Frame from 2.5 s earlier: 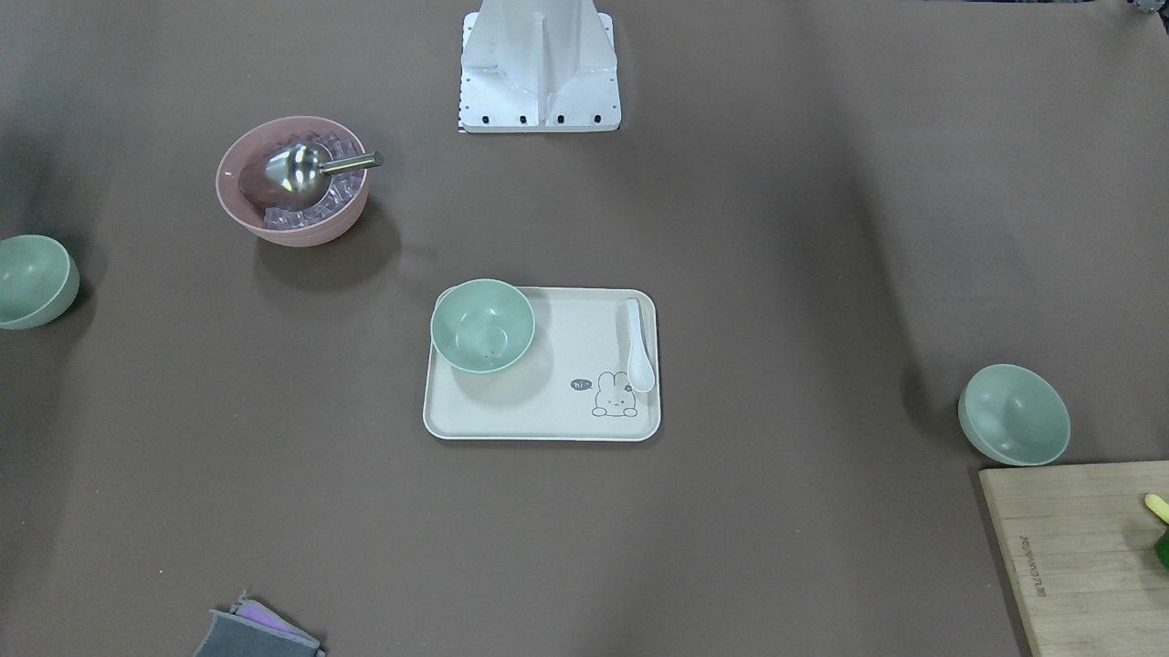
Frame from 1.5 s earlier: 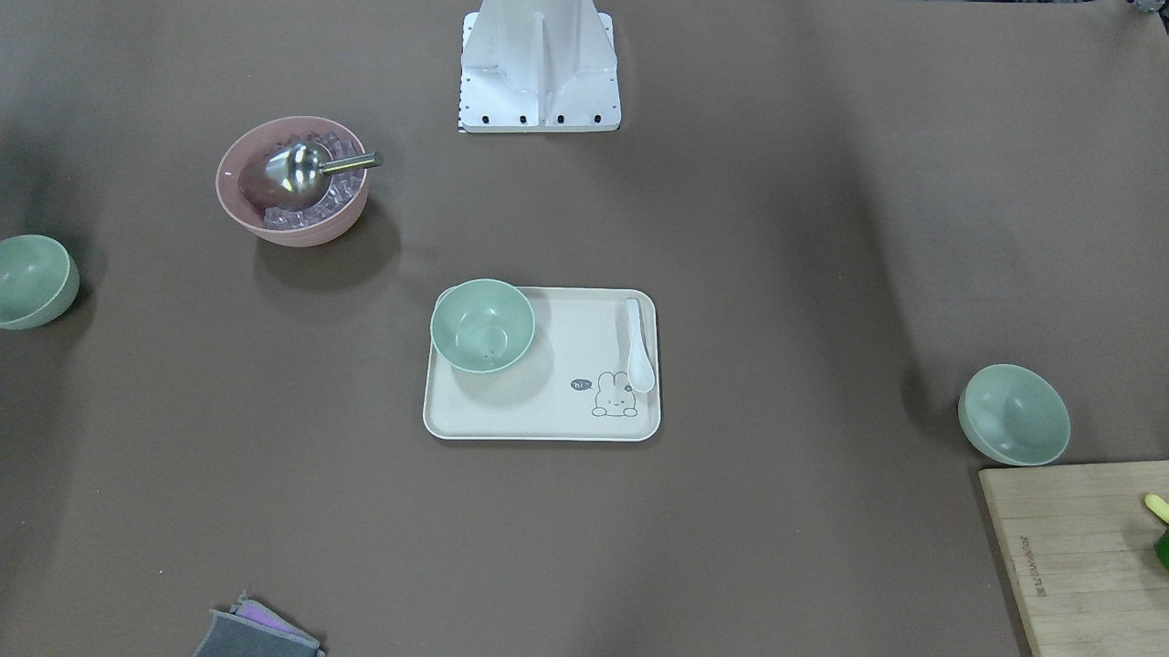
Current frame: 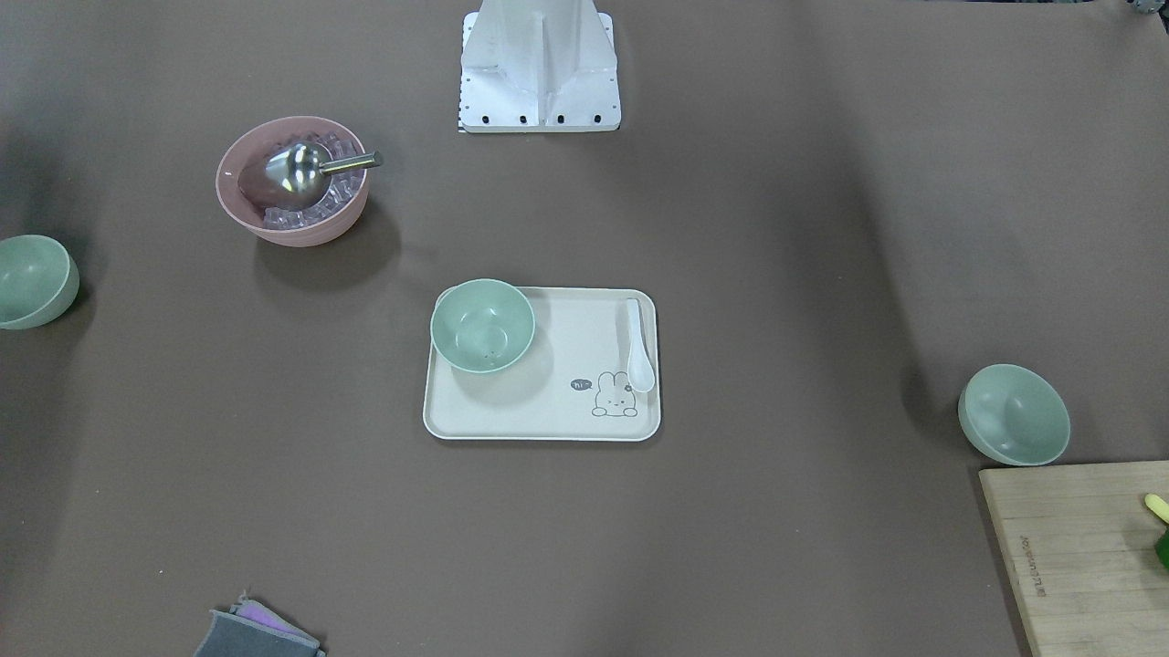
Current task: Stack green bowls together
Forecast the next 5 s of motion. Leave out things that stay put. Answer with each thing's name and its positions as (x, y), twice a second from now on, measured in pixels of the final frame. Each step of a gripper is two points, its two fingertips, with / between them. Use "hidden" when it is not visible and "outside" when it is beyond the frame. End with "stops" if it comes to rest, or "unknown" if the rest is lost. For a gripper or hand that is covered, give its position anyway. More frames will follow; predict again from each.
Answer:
green bowl: (1014, 414) (1014, 414) (1014, 414) (1014, 414) (1014, 414) (1014, 414) (1010, 410) (1004, 401) (982, 401) (951, 406) (899, 406)
robot's left gripper: outside outside outside/(1166, 292) outside/(1150, 352) (1145, 404)/(1080, 397) (1108, 410)/(1046, 403) (1072, 411)/(1032, 408) (1053, 407)/(1037, 405) (1035, 393)/(1033, 393) (1013, 399)/(1011, 399) (934, 399)/(931, 399)

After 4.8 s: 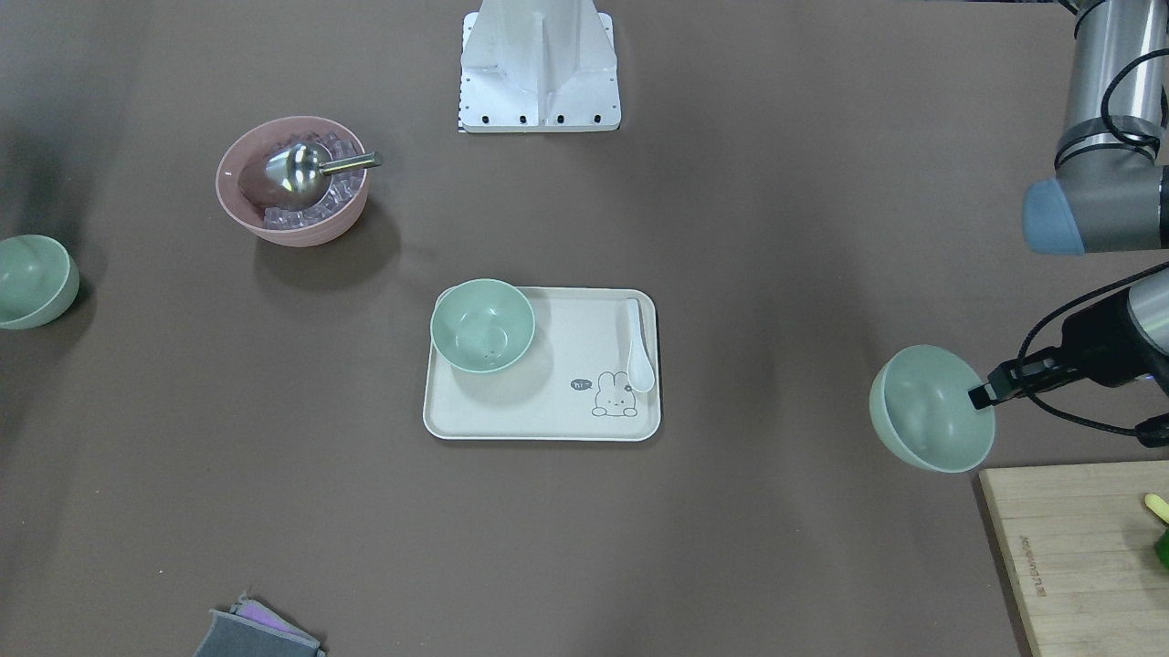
green bowl: (932, 409) (849, 401) (795, 395) (790, 393) (749, 387) (661, 373) (584, 358) (543, 339) (503, 319) (481, 308) (479, 310)
green bowl: (27, 281) (27, 281) (27, 281) (27, 281) (29, 276) (32, 264) (35, 257) (35, 265) (35, 273) (30, 283) (26, 292)
robot's left gripper: (972, 401)/(969, 402) (875, 393)/(873, 393) (834, 383)/(832, 384) (831, 381)/(829, 382) (825, 380)/(822, 381) (710, 373)/(708, 374) (613, 347)/(610, 348) (553, 328)/(550, 328) (533, 311)/(531, 311) (529, 303)/(526, 303) (534, 305)/(518, 304)

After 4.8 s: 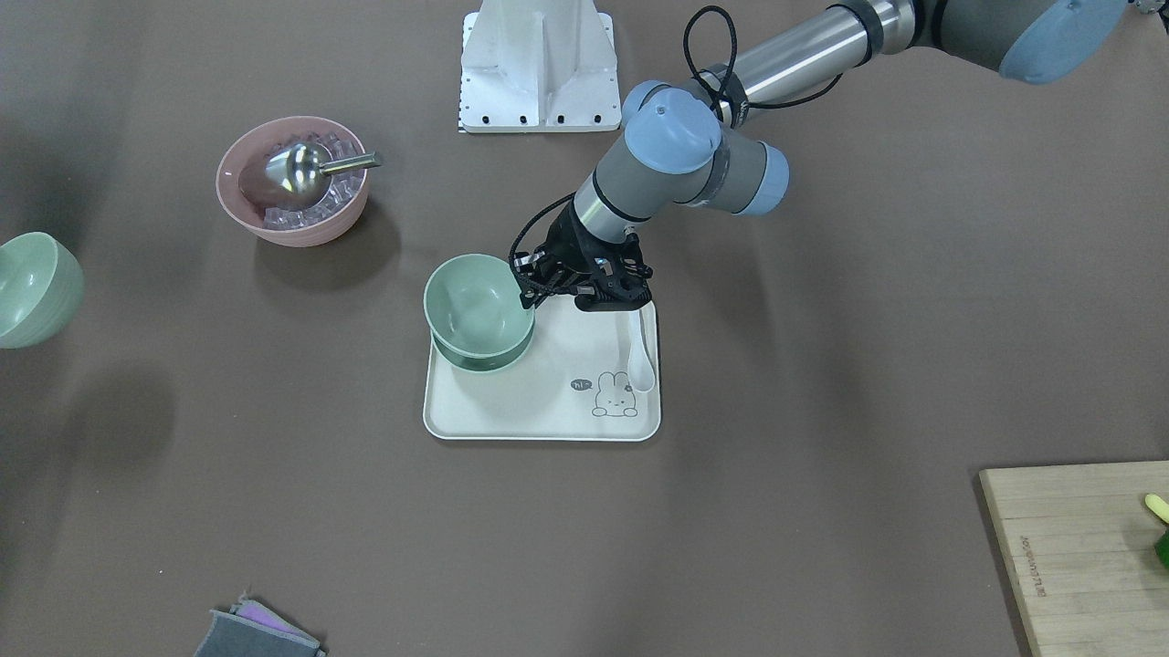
green bowl: (24, 290) (30, 295) (92, 298) (256, 299) (372, 294) (421, 288) (457, 294) (479, 302) (480, 315) stops
robot's left gripper: (529, 303)/(525, 303) (555, 311)/(507, 309) (602, 332)/(544, 331) (678, 329)/(623, 328) (691, 331)/(637, 329) (700, 332)/(646, 330) (846, 341)/(796, 338) (926, 354)/(877, 350) (942, 355)/(893, 353) (1030, 363)/(977, 362) outside/(1142, 356)
robot's right gripper: outside outside (14, 323)/(12, 324) (206, 332)/(203, 333) (348, 312)/(346, 313) (403, 317)/(401, 318) (424, 321)/(422, 322) (435, 322)/(431, 325) (455, 315)/(416, 336) (382, 347)/(315, 375) (189, 405)/(112, 425)

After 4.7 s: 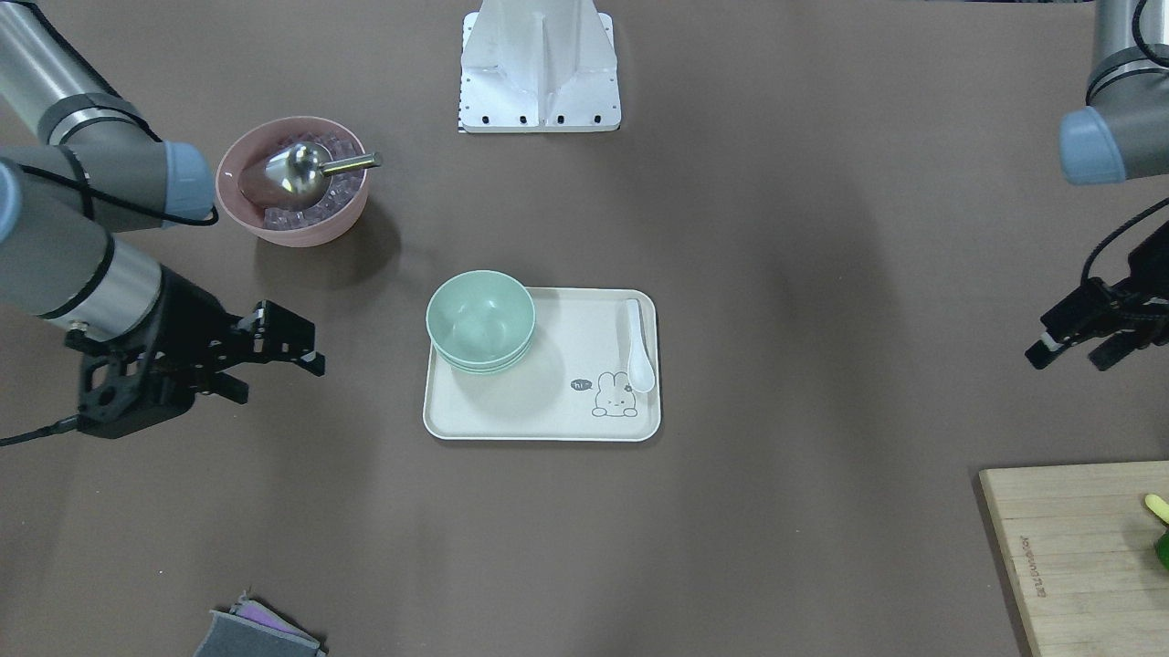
robot's left gripper: (1088, 366)/(1029, 364) outside outside outside outside outside stops
robot's right gripper: (323, 368)/(254, 393) (116, 415)/(32, 435) outside outside outside outside outside outside outside outside outside

